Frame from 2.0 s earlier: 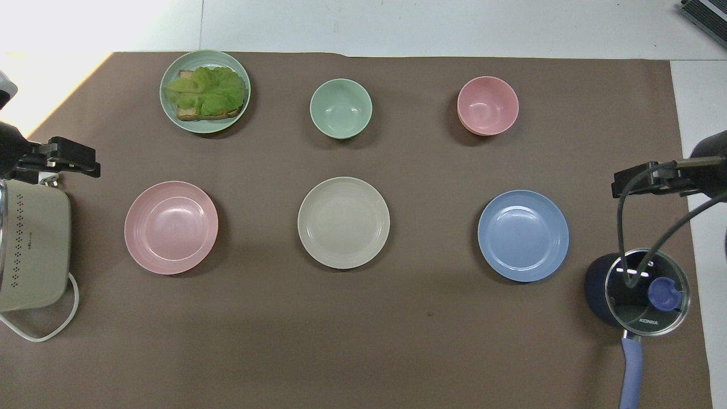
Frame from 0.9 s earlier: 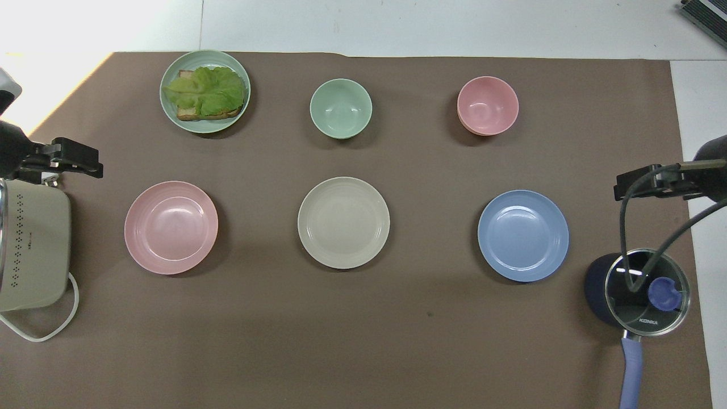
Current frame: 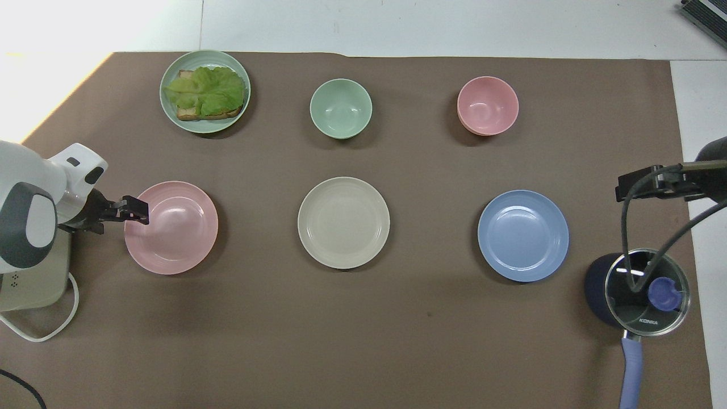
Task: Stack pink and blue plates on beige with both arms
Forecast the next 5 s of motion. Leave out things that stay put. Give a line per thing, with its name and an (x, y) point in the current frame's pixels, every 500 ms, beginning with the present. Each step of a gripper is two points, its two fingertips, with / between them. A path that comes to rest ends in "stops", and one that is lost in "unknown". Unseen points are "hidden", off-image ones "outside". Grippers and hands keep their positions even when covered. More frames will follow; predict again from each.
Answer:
pink plate: (171, 227) (172, 227) (175, 227) (184, 227) (204, 217) (312, 227) (343, 223) stops
robot's left gripper: (145, 215)/(103, 225) (154, 236)/(114, 248) (146, 239)/(133, 243) (136, 235)/(134, 235) (204, 230)/(202, 230) (288, 239)/(286, 239) (299, 223)/(266, 235) (183, 171)/(137, 178) (114, 174)/(57, 179) (114, 174)/(58, 179) (117, 190)/(61, 195)
robot's right gripper: (686, 193)/(622, 194) (686, 193)/(622, 194) (686, 193)/(622, 194) (686, 193)/(622, 194) (686, 193)/(622, 194) (687, 193)/(623, 194) (687, 193)/(624, 194) (694, 192)/(631, 190) (646, 191)/(594, 191) (595, 194)/(551, 196) (578, 208)/(539, 209)

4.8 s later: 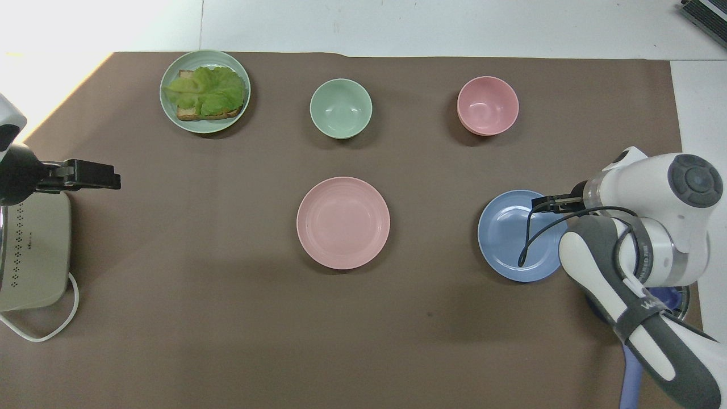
blue plate: (524, 235) (524, 235) (524, 235) (516, 229) (504, 220) (426, 195) (374, 197) (354, 209) (351, 218) (347, 224) (344, 223)
robot's left gripper: (115, 177)/(59, 182) (104, 196)/(48, 203) (96, 196)/(40, 204) (96, 196)/(39, 204) (96, 196)/(40, 204) (96, 197)/(39, 205) (93, 203)/(34, 210) (87, 203)/(28, 210) stops
robot's right gripper: (578, 204)/(538, 206) (575, 212)/(538, 212) (573, 217)/(543, 218) (556, 223)/(552, 223) (540, 202)/(538, 202) (477, 182)/(475, 182) (414, 199)/(412, 199) (397, 214)/(395, 214) (400, 220)/(392, 220) (413, 213)/(380, 214) (464, 184)/(423, 180)

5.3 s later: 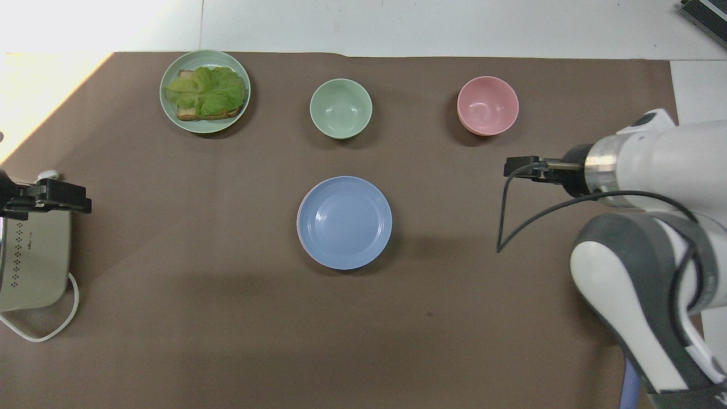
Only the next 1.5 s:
robot's right gripper: (552, 177)/(506, 170) (678, 184)/(619, 181) (706, 197)/(641, 195) (699, 183)/(635, 182)

